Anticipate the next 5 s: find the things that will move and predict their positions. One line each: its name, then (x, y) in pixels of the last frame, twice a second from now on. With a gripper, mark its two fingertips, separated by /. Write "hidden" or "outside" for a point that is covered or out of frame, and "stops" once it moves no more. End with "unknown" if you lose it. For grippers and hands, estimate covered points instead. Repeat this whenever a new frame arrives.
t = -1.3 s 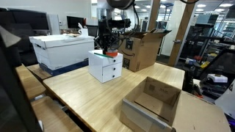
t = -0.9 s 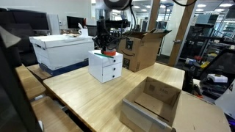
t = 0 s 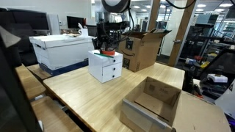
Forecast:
gripper: (106, 53)/(101, 54) (111, 52)/(100, 54) (112, 49)/(100, 52) (113, 46)/(101, 48) (114, 44)/(104, 46) (115, 45)/(111, 46) (119, 51)/(118, 51) (124, 52)/(124, 52) (129, 49)/(129, 49) (137, 44)/(137, 44) (145, 45)/(145, 46)

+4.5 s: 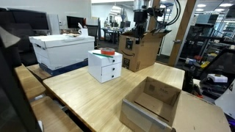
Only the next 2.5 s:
gripper: (138, 44)/(137, 44) (146, 45)/(145, 46) (150, 45)/(146, 46) (153, 45)/(148, 46) stops

